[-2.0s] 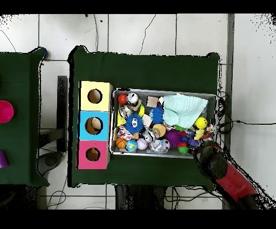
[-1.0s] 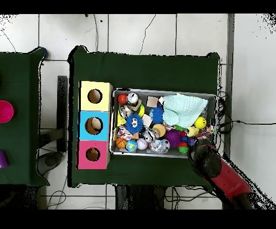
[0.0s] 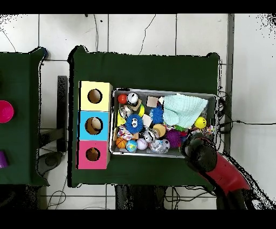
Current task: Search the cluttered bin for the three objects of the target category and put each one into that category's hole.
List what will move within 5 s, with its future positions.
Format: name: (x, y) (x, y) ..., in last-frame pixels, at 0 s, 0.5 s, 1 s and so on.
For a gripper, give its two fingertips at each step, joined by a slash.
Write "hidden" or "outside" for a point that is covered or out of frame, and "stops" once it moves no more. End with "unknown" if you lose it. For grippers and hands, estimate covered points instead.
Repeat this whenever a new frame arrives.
yellow plush duck: (191, 132) (193, 132) (192, 132) (192, 131) (189, 130) (188, 131) (188, 131) (188, 131) (188, 131) (187, 132) (185, 131)
robot gripper: (188, 129)/(194, 135) (190, 129)/(196, 135) (190, 129)/(196, 135) (189, 128)/(195, 135) (186, 127)/(192, 134) (185, 127)/(191, 134) (185, 127)/(191, 135) (185, 128)/(191, 135) (185, 128)/(190, 135) (184, 128)/(189, 136) (182, 128)/(187, 135)

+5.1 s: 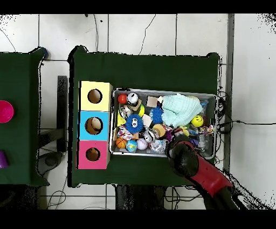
yellow plush duck: (185, 131) (184, 132) (182, 134) (175, 137) (170, 142) (162, 150) (147, 157) (131, 162) (118, 165) (110, 168) (104, 171)
robot gripper: (182, 128)/(187, 135) (181, 128)/(187, 136) (179, 130)/(184, 138) (172, 134)/(177, 141) (166, 139)/(172, 146) (159, 146)/(164, 154) (144, 153)/(149, 162) (128, 157)/(131, 167) (115, 160)/(118, 170) (108, 164)/(111, 173) (101, 167)/(104, 176)

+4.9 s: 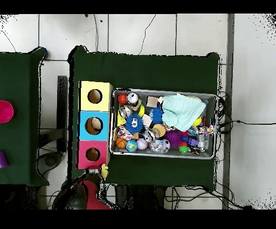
yellow plush duck: (104, 172) (102, 171) (102, 171) (102, 171) (101, 172) (101, 172) (101, 171) (100, 163) (97, 150) (94, 142) (94, 137)
robot gripper: (102, 167)/(105, 176) (100, 167)/(102, 176) (100, 167)/(102, 176) (99, 167)/(102, 176) (99, 167)/(101, 176) (99, 167)/(101, 176) (99, 166)/(101, 176) (98, 159)/(100, 168) (95, 145)/(97, 154) (92, 138)/(94, 147) (91, 132)/(94, 142)

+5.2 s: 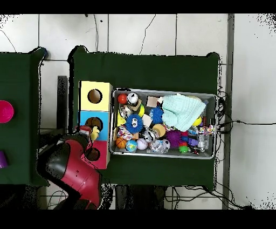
yellow plush duck: (94, 134) (94, 136) (86, 142) (81, 147) (90, 146) (96, 146) (95, 146) (95, 146) (93, 146) (90, 150) (86, 161)
robot gripper: (92, 129)/(94, 138) (91, 132)/(94, 141) (84, 138)/(86, 147) (80, 143)/(81, 152) (88, 142)/(90, 151) (94, 141)/(96, 151) (93, 141)/(95, 151) (92, 141)/(95, 151) (91, 142)/(93, 151) (88, 146)/(90, 155) (84, 156)/(86, 166)

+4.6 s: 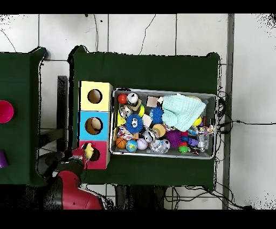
yellow plush duck: (89, 151) (86, 164) (92, 170) (93, 179) (94, 173) (95, 169) (102, 162) (105, 157) (101, 157) (93, 158) (93, 156)
robot gripper: (87, 146)/(89, 156) (84, 159)/(86, 168) (90, 165)/(92, 175) (91, 174)/(93, 184) (92, 169)/(93, 178) (93, 165)/(95, 174) (100, 158)/(102, 167) (103, 153)/(105, 162) (99, 152)/(100, 162) (91, 153)/(93, 162) (91, 151)/(92, 160)

